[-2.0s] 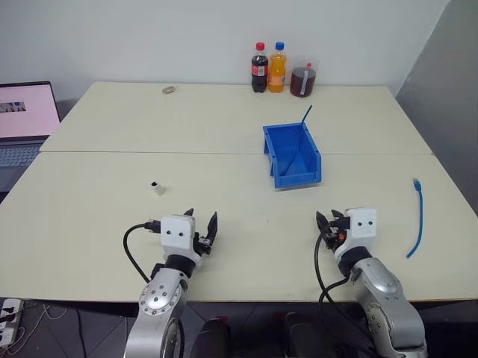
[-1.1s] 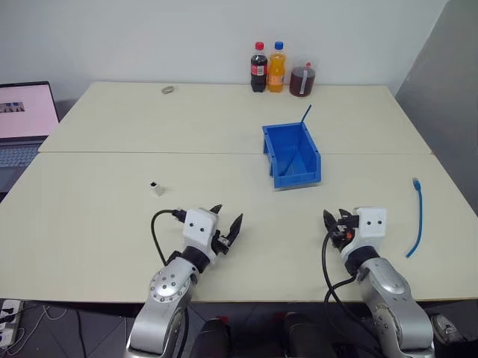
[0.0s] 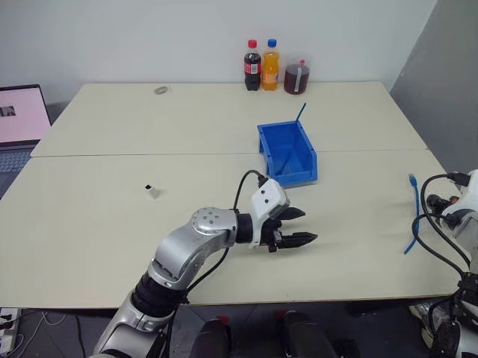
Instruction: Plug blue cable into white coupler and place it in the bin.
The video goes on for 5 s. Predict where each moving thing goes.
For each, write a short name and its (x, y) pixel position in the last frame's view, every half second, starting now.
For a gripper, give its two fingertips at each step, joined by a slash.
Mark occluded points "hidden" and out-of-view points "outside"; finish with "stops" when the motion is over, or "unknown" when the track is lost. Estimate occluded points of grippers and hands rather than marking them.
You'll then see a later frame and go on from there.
blue ethernet cable: (416, 214) (416, 214) (415, 212) (410, 202) (379, 164) (320, 192) (293, 232) (283, 230) (277, 230) stops
left gripper: (305, 214)/(317, 236) (303, 205)/(317, 225) (301, 206)/(313, 227) (297, 202)/(309, 224) (264, 198)/(274, 221) (218, 208)/(225, 231) (207, 220)/(213, 244) (204, 229)/(209, 253) (205, 230)/(211, 255) (211, 235)/(216, 259) (170, 213)/(179, 232)
right gripper: (427, 204)/(431, 195) (405, 214)/(407, 207) (410, 208)/(411, 204) (405, 198)/(406, 195) (377, 165)/(378, 162) (318, 192)/(319, 188) (294, 232)/(294, 229) (281, 230)/(281, 226) (277, 230)/(276, 222) (280, 229)/(278, 207) (277, 213)/(275, 188)

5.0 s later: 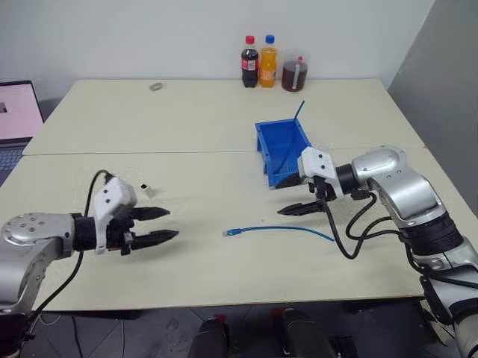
blue ethernet cable: (277, 230) (279, 230) (279, 230) (279, 230) (279, 230) (279, 230) (279, 230) (281, 226) (290, 210) (298, 194) (313, 163)
white coupler: (147, 191) (151, 189) (152, 189) (152, 189) (154, 188) hidden hidden hidden hidden (162, 189) (161, 189)
left gripper: (170, 213)/(179, 232) (147, 203)/(160, 219) (143, 195)/(157, 210) (155, 201)/(167, 218) (217, 216)/(219, 239) (224, 222)/(223, 245) (233, 222)/(231, 244) (235, 221)/(232, 241) (241, 211)/(240, 224) (246, 200)/(248, 206) (257, 192)/(260, 197)
right gripper: (277, 213)/(275, 188) (273, 211)/(271, 185) (267, 218)/(265, 192) (259, 231)/(259, 205) (264, 236)/(266, 211) (270, 235)/(272, 210) (269, 235)/(272, 210) (268, 231)/(271, 206) (267, 213)/(273, 188) (267, 195)/(274, 170) (269, 188)/(275, 167)

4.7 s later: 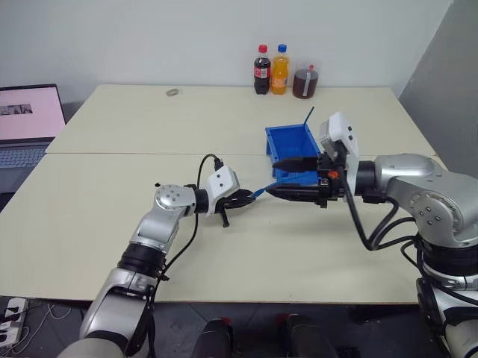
blue ethernet cable: (306, 177) (318, 154) (330, 131) (339, 119) (350, 115) (353, 109) (346, 102) (341, 105) (349, 101) (371, 90) (368, 72)
left gripper: (253, 194)/(255, 198) (260, 191)/(263, 196) (267, 188)/(270, 193) (273, 187)/(276, 193) (277, 187)/(280, 194) (276, 186)/(279, 193) (274, 183)/(277, 191) (276, 184)/(279, 192) (267, 180)/(271, 189) (241, 169)/(249, 179) (196, 173)/(208, 180)
right gripper: (265, 190)/(272, 166) (271, 187)/(277, 167) (276, 183)/(282, 169) (274, 184)/(278, 172) (268, 184)/(271, 174) (266, 183)/(268, 175) (266, 183)/(267, 176) (268, 181)/(269, 176) (275, 174)/(277, 170) (292, 157)/(294, 152) (283, 150)/(285, 145)

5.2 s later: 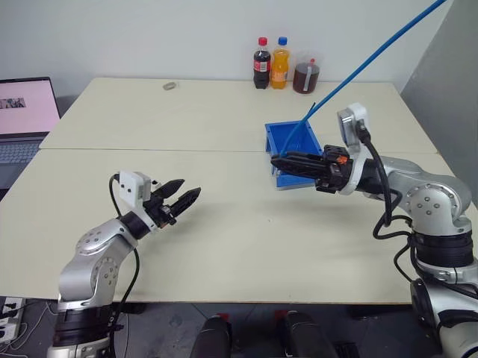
blue ethernet cable: (352, 77) (329, 89) (318, 97) (318, 99) (317, 102) (316, 104) (321, 100) (297, 144) (279, 179) (280, 189) (280, 194)
white coupler: (158, 186) (159, 186) (157, 187) (156, 188) (157, 189) (158, 191) (190, 193) (241, 221) (259, 237) stops
left gripper: (184, 180)/(201, 188) (141, 183)/(165, 193) (136, 188)/(160, 201) (146, 189)/(167, 202) (152, 189)/(168, 198) (157, 189)/(169, 193) (190, 189)/(200, 196) (242, 217)/(249, 230) (262, 233)/(266, 247) stops
right gripper: (270, 161)/(272, 157) (258, 175)/(259, 170) (253, 184)/(254, 178) (255, 186)/(256, 180) (256, 187)/(257, 182) (256, 189)/(258, 183) (262, 182)/(263, 176) (262, 199)/(264, 192) (256, 217)/(258, 210) (251, 224)/(254, 218) (250, 229)/(253, 223)

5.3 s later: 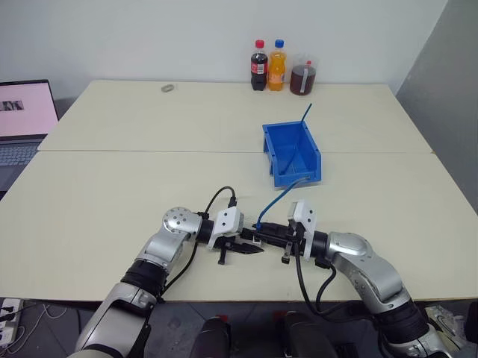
blue ethernet cable: (279, 198) (280, 198) (280, 199) (276, 201) (272, 201) (269, 202) (270, 204) (269, 211) (277, 224) stops
right gripper: (250, 231)/(253, 225) (250, 232)/(253, 226) (250, 233)/(253, 226) (249, 232)/(251, 226) (246, 233)/(248, 226) (243, 234)/(246, 227) (242, 234)/(245, 228) (240, 235)/(243, 228) (241, 238)/(244, 231) stops

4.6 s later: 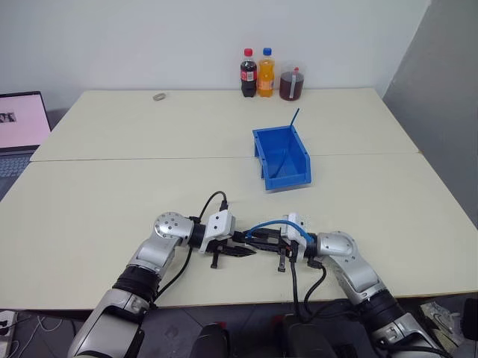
blue ethernet cable: (278, 225) (275, 224) (273, 221) (272, 218) (272, 215) (307, 169) (317, 95) (311, 94) (305, 93) (302, 99) (296, 111)
white coupler: (249, 245) (249, 246) (250, 246) (251, 247) (251, 248) (273, 210) (290, 164) (291, 163) (291, 162) (290, 165) (289, 169)
left gripper: (252, 239)/(256, 253) (252, 240)/(256, 254) (253, 237)/(257, 254) (254, 234)/(258, 254) (252, 227)/(255, 260) (229, 206)/(239, 233) (240, 169)/(253, 198) (242, 156)/(257, 185) (244, 143)/(261, 172) stops
right gripper: (241, 239)/(244, 232) (241, 242)/(244, 234) (242, 241)/(245, 234) (242, 240)/(245, 233) (243, 239)/(244, 233) (267, 200)/(270, 193) (284, 152)/(287, 147) (285, 150)/(288, 146) (286, 148)/(288, 145) (286, 153)/(288, 148) (284, 141)/(286, 136)

